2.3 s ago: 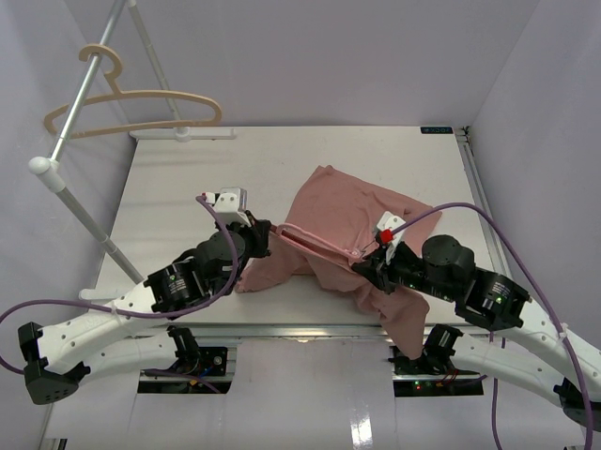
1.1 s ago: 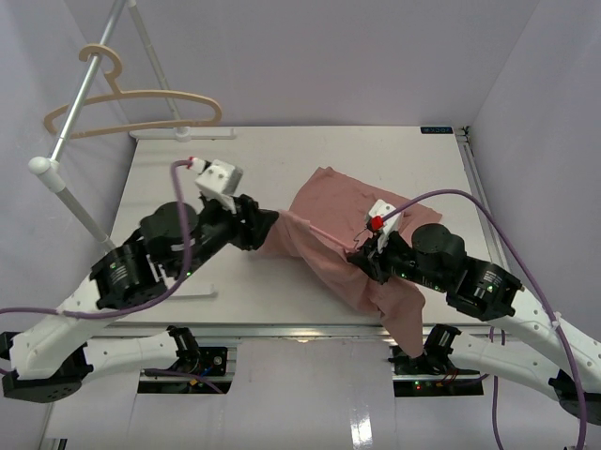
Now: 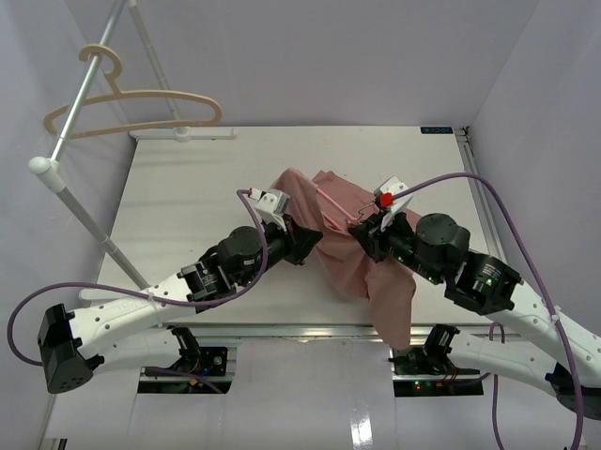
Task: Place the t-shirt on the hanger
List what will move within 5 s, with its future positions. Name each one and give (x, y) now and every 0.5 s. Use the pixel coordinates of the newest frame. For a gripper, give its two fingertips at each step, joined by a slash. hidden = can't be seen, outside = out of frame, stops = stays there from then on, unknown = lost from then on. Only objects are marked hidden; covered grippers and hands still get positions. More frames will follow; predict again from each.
pink t-shirt: (351, 243) (347, 233) (355, 243) (362, 252) (364, 255) (363, 255) (362, 256) (360, 256) (356, 257) (351, 259) (348, 258)
pink hanger with metal hook: (351, 227) (349, 215) (358, 230) (357, 251) (350, 268) (350, 272) (350, 275) (350, 280) (345, 283) (337, 282) (333, 278)
robot's left gripper: (321, 234)/(321, 234) (329, 250)/(340, 258) (265, 222)/(283, 228) (266, 206)/(283, 225) (296, 249)/(301, 273) (290, 250)/(293, 276) (291, 246)/(294, 271) (297, 256)/(299, 276) (298, 284)/(298, 285) (309, 279)/(309, 282) (308, 279)/(308, 280)
robot's right gripper: (350, 226)/(353, 224) (349, 215)/(352, 213) (365, 233)/(367, 230) (354, 257)/(356, 254) (349, 271)/(351, 267) (350, 272)/(352, 269) (349, 277)/(350, 274) (346, 283)/(347, 279) (344, 288)/(345, 285) (336, 283)/(337, 280) (332, 280)/(336, 266)

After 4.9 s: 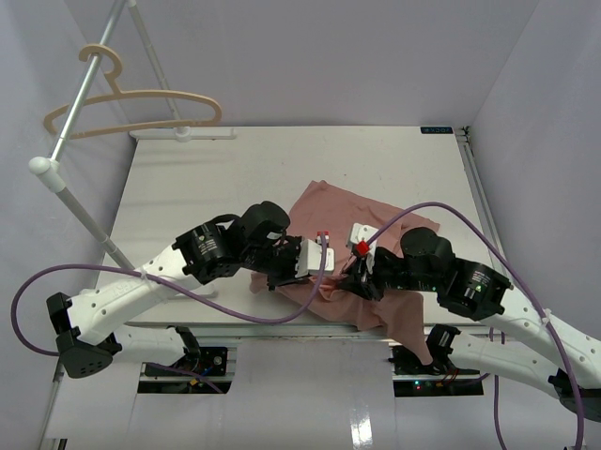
pink t-shirt: (350, 259) (342, 257) (337, 251) (334, 247) (333, 248) (329, 250) (328, 251) (328, 256) stops
pink hanger with metal hook: (336, 282) (322, 259) (315, 241) (313, 234) (311, 234) (304, 239) (300, 244) (305, 250) (309, 256) (313, 261) (313, 257)
robot's left gripper: (308, 281)/(308, 281) (292, 267)/(292, 268) (284, 256)/(284, 256) (285, 254)/(285, 254) (283, 253)/(284, 253) (272, 256)/(272, 256) (270, 259)/(270, 259) (274, 266)/(274, 266) (281, 270)/(281, 271) (288, 274)/(288, 274) (292, 269)/(292, 270)
robot's right gripper: (335, 283)/(337, 276) (342, 252)/(360, 231) (359, 240)/(374, 232) (356, 233)/(372, 228) (366, 225)/(367, 225) (389, 202)/(390, 202) (385, 203)/(393, 201) (363, 221)/(382, 204) (333, 255)/(337, 224) (316, 257)/(314, 226) (308, 245)/(308, 241)

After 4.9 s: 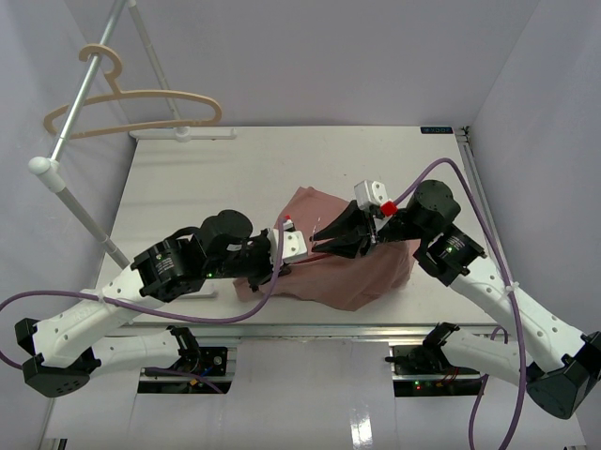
pink t-shirt: (330, 258) (330, 259) (336, 246) (356, 212) (366, 221) (373, 245) (360, 247) (345, 247) (342, 246) (351, 261) (352, 275)
pink hanger with metal hook: (313, 257) (317, 255) (336, 210) (356, 172) (371, 185) (381, 207) (373, 207) (366, 207) (364, 205) (361, 215) (360, 234)
robot's left gripper: (291, 270)/(291, 271) (292, 270)/(292, 270) (251, 184)/(268, 199) (218, 190)/(238, 197) (236, 200)/(250, 208) (253, 230)/(264, 248) (261, 225)/(261, 225) (229, 196)/(229, 196) (209, 191)/(220, 194) (213, 183)/(237, 203) (306, 223)/(315, 247)
robot's right gripper: (310, 247)/(309, 237) (308, 243)/(308, 242) (327, 192)/(327, 191) (351, 144)/(351, 143) (371, 161)/(371, 160) (378, 181)/(379, 180) (375, 183)/(375, 182) (363, 180)/(363, 179) (365, 179)/(365, 178) (358, 186)/(358, 185) (352, 212)/(352, 211)

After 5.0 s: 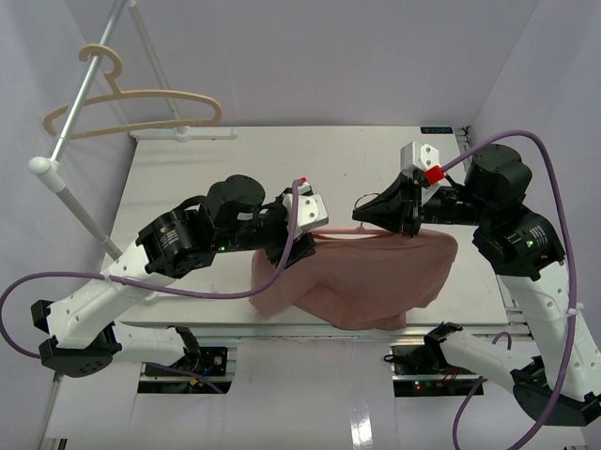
pink t-shirt: (352, 276) (350, 278) (351, 281) (351, 284) (354, 284) (337, 283) (311, 273) (260, 245) (211, 201) (166, 175) (172, 173)
pink hanger with metal hook: (360, 235) (358, 239) (355, 246) (359, 256) (362, 257) (340, 245) (278, 233) (204, 214) (169, 173) (133, 146) (150, 136)
robot's left gripper: (307, 226)/(315, 251) (312, 242)/(315, 259) (303, 251)/(308, 275) (306, 255)/(307, 272) (313, 270)/(313, 271) (299, 264)/(299, 264) (259, 269)/(260, 269) (218, 250)/(218, 250) (198, 203)/(198, 202) (169, 180)/(170, 180) (176, 171)/(177, 170)
robot's right gripper: (352, 213)/(352, 212) (350, 218)/(350, 217) (346, 225)/(346, 224) (353, 241)/(352, 240) (352, 239)/(352, 238) (346, 222)/(356, 187) (370, 195)/(399, 164) (369, 187)/(399, 162) (365, 189)/(395, 165) (362, 189)/(391, 165) (365, 195)/(394, 169)

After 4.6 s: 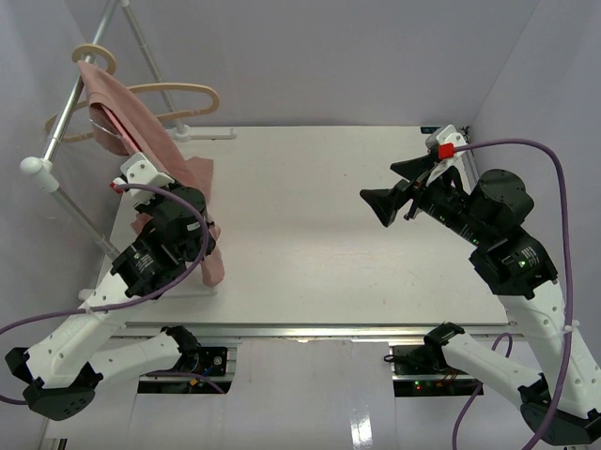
pink t-shirt: (160, 172) (174, 173) (190, 203) (189, 224) (182, 223) (177, 220) (177, 219) (169, 205) (166, 202) (164, 198) (163, 193)
pink hanger with metal hook: (129, 143) (153, 135) (172, 167) (150, 178) (139, 170) (134, 164) (133, 162) (124, 146) (121, 140) (113, 130) (112, 123)
beige plastic hanger: (128, 99) (128, 99) (120, 103) (122, 102) (119, 100) (118, 99) (122, 97) (120, 94) (122, 94) (120, 89) (120, 83)
robot's left gripper: (165, 178)/(165, 177) (180, 171)/(181, 170) (205, 197)/(205, 196) (184, 212)/(184, 212) (170, 196)/(170, 196) (167, 188)/(167, 187) (169, 194)/(169, 194) (160, 174)/(161, 174) (159, 172)/(159, 172) (154, 166)/(154, 166) (153, 157)/(153, 157)
robot's right gripper: (362, 190)/(391, 165) (365, 195)/(394, 169) (364, 196)/(393, 170) (362, 198)/(390, 172) (365, 199)/(393, 173) (361, 199)/(389, 174) (356, 200)/(383, 175) stops

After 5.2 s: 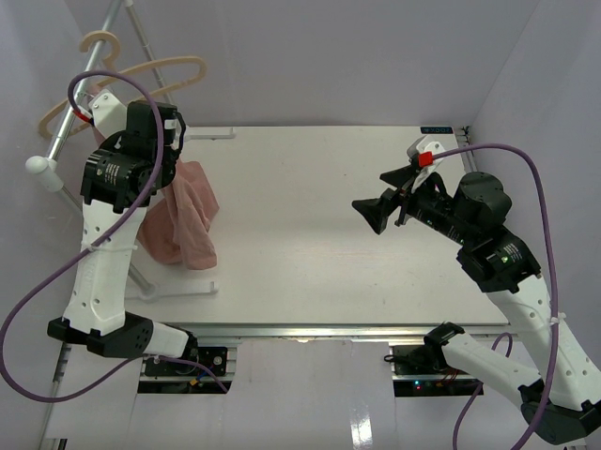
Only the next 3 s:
pink hanger with metal hook: (113, 122) (101, 129) (94, 134) (94, 136) stops
beige plastic hanger: (120, 82) (127, 84) (131, 87) stops
robot's left gripper: (154, 157)/(154, 156) (143, 154)/(143, 154) (131, 177)/(151, 152) (127, 175)/(152, 148) (200, 141)/(226, 132) (295, 182)/(325, 189) (290, 227)/(317, 241)
robot's right gripper: (354, 201)/(380, 175) (354, 203)/(381, 177) (354, 204)/(380, 178) (353, 205)/(380, 179) (348, 211)/(374, 187) (352, 212)/(379, 201) (354, 221)/(382, 215)

